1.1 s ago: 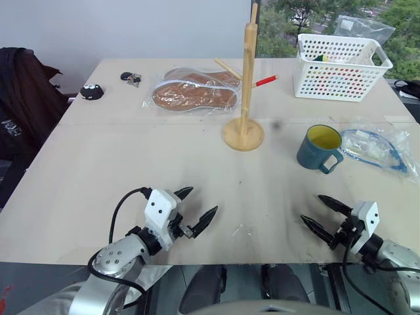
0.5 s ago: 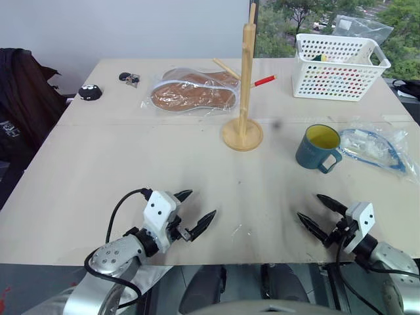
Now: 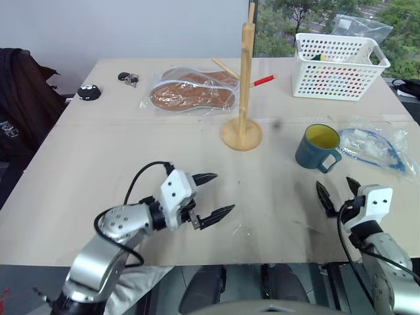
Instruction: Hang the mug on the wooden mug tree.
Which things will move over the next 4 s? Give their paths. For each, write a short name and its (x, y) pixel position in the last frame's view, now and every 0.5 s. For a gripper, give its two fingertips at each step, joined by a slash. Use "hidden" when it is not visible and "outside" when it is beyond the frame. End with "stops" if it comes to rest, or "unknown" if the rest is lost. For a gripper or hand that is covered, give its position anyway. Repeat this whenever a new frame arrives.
teal mug with yellow interior: (318, 148) (316, 147) (313, 147) (310, 143) (302, 111) (282, 103) (262, 95) (257, 99) (257, 105)
left gripper: (218, 175)/(235, 205) (233, 165)/(245, 199) (235, 161)/(247, 196) (231, 155)/(247, 188) (208, 134)/(238, 151) (201, 126)/(235, 142) (194, 117)/(232, 133) (194, 123)/(232, 138) (191, 171)/(219, 189)
right gripper: (317, 181)/(346, 177) (317, 167)/(343, 168) (316, 162)/(335, 164) (325, 145)/(332, 144) (318, 97)/(321, 93) (295, 86)/(297, 82) (272, 75)/(273, 70) (262, 85)/(272, 48) (297, 133)/(310, 110)

